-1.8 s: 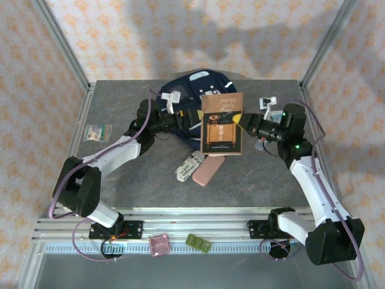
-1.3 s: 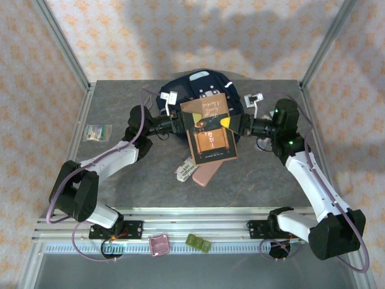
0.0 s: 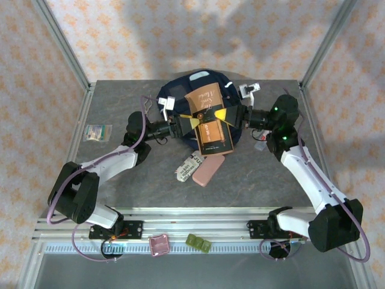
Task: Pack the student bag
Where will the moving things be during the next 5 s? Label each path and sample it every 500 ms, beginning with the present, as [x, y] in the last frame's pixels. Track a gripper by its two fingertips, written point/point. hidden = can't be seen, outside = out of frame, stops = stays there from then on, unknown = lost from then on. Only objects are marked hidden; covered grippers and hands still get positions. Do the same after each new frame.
brown and black book: [210, 120] [206, 119] [205, 125] [199, 119] [189, 104] [185, 98] [189, 97] [192, 98] [201, 99] [212, 100] [207, 107]
left gripper: [200, 122]/[197, 117] [196, 119]/[192, 123] [192, 117]/[191, 120] [188, 111]/[187, 114] [179, 100]/[179, 103] [176, 98]/[176, 100] [180, 99]/[180, 102] [183, 102]/[183, 105] [172, 97]/[166, 107] [156, 90]/[143, 109] [176, 103]/[175, 111]
right gripper: [215, 113]/[217, 117] [215, 112]/[217, 116] [214, 116]/[217, 119] [218, 114]/[221, 120] [219, 116]/[222, 124] [206, 127]/[206, 135] [199, 116]/[197, 126] [198, 110]/[197, 123] [205, 109]/[204, 118] [213, 109]/[214, 113] [211, 119]/[212, 122]

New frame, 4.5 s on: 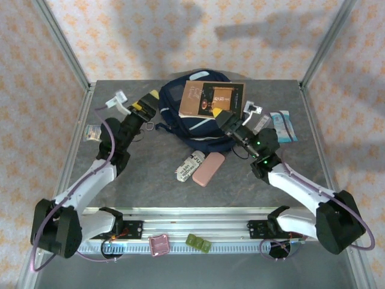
brown and black book: [212, 100] [207, 107] [204, 110] [202, 111] [199, 109] [196, 105] [194, 100] [195, 101] [200, 105] [260, 112] [265, 119]
left gripper: [156, 90]/[143, 109] [176, 103]/[175, 111] [176, 103]/[175, 110] [177, 104]/[176, 109] [180, 108]/[178, 110] [177, 105]/[176, 108] [174, 103]/[174, 106] [178, 105]/[178, 107] [186, 109]/[185, 111] [219, 112]/[217, 119] [227, 130]/[224, 135]
right gripper: [213, 109]/[214, 113] [211, 119]/[212, 122] [209, 123]/[210, 126] [208, 123]/[210, 125] [208, 120]/[209, 124] [207, 120]/[209, 125] [206, 120]/[209, 127] [206, 116]/[209, 122] [207, 111]/[208, 114] [257, 120]/[259, 123] [261, 125]/[263, 129]

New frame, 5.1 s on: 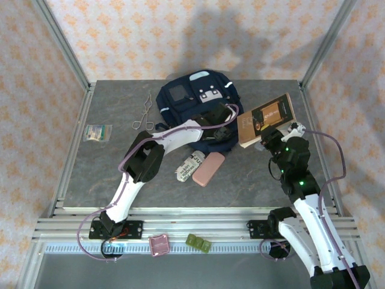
brown and black book: [266, 120] [266, 120] [251, 133] [220, 117] hidden hidden hidden hidden hidden hidden hidden
navy blue backpack: [202, 110] [200, 109] [201, 110] [202, 112] [203, 113] [202, 113] [208, 110] [211, 108] [210, 108] [210, 108] [205, 107]
left gripper: [229, 134]/[225, 138] [224, 134]/[223, 136] [220, 103]/[218, 105] [219, 95]/[217, 98] [219, 96]/[217, 98] [221, 98]/[219, 101] [232, 101]/[230, 104] [199, 105]/[197, 117] [190, 108]/[190, 117] [182, 110]/[183, 117] [176, 115]/[178, 120]
right gripper: [262, 126]/[263, 130] [262, 126]/[263, 130] [250, 136]/[251, 140] [224, 119]/[226, 123] [208, 104]/[209, 108] [214, 111]/[223, 126] [223, 138]/[228, 144] [211, 136]/[210, 144] [207, 139]/[206, 146] [204, 142]/[203, 148] [207, 138]/[206, 143]

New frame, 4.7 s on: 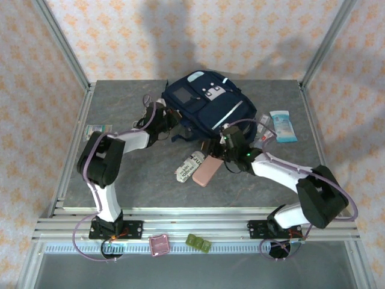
navy blue backpack: [209, 108] [202, 107] [197, 107] [198, 107] [199, 107] [196, 108] [200, 109] [203, 110] [202, 110] [202, 110] [197, 109]
left gripper: [179, 111]/[180, 117] [174, 117]/[177, 122] [177, 119]/[180, 122] [180, 116]/[183, 119] [181, 115]/[184, 118] [180, 117]/[183, 121] [177, 111]/[180, 116] [181, 116]/[184, 122] [189, 132]/[194, 141] [190, 135]/[193, 141] [177, 126]/[179, 131]
right gripper: [203, 143]/[202, 149] [211, 134]/[209, 139] [200, 135]/[200, 143] [196, 127]/[195, 133] [200, 127]/[199, 137] [218, 132]/[215, 144] [215, 140]/[214, 152] [203, 143]/[202, 154] [196, 143]/[196, 151] [196, 144]/[196, 152] [219, 141]/[218, 151]

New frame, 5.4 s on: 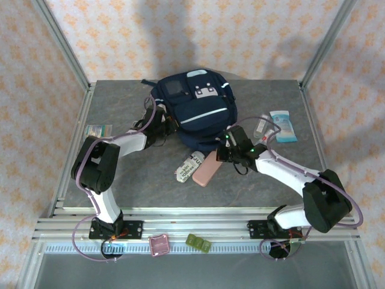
navy blue backpack: [196, 108] [193, 108] [192, 109] [191, 109] [191, 109] [193, 110] [201, 114] [204, 115] [204, 114] stops
left gripper: [175, 121]/[177, 126] [168, 120]/[171, 125] [167, 119]/[169, 124] [166, 119]/[168, 124] [166, 119]/[168, 124] [167, 117]/[169, 122] [170, 108]/[173, 113] [175, 119]/[177, 124] [178, 133]/[180, 139] [176, 133]/[179, 138] [174, 130]/[176, 135]
right gripper: [217, 144]/[217, 158] [217, 132]/[215, 141] [209, 136]/[208, 143] [203, 139]/[203, 144] [203, 140]/[203, 146] [205, 142]/[205, 147] [199, 143]/[199, 148] [192, 143]/[191, 148] [188, 143]/[187, 149] [192, 144]/[192, 149] [212, 136]/[211, 141]

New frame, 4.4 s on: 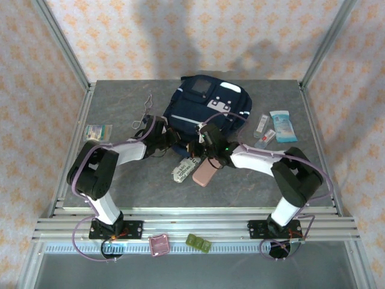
navy blue backpack: [206, 113] [205, 112] [205, 112] [205, 112] [204, 113] [204, 114] [204, 114] [200, 116] [201, 119] [208, 116] [209, 115]
left gripper: [177, 133]/[179, 138] [174, 130]/[177, 135] [172, 128]/[174, 132] [168, 112]/[170, 117] [165, 99]/[167, 105] [167, 110]/[171, 118] [178, 117]/[179, 125] [194, 126]/[195, 135] [194, 136]/[194, 143] [196, 130]/[195, 144] [205, 129]/[200, 144]
right gripper: [188, 145]/[188, 151] [208, 138]/[207, 143] [227, 130]/[227, 135] [220, 134]/[219, 139] [212, 136]/[210, 141] [228, 120]/[225, 128] [243, 115]/[240, 123] [246, 119]/[243, 125] [245, 131]/[243, 135] [243, 130]/[240, 135] [238, 126]/[236, 134]

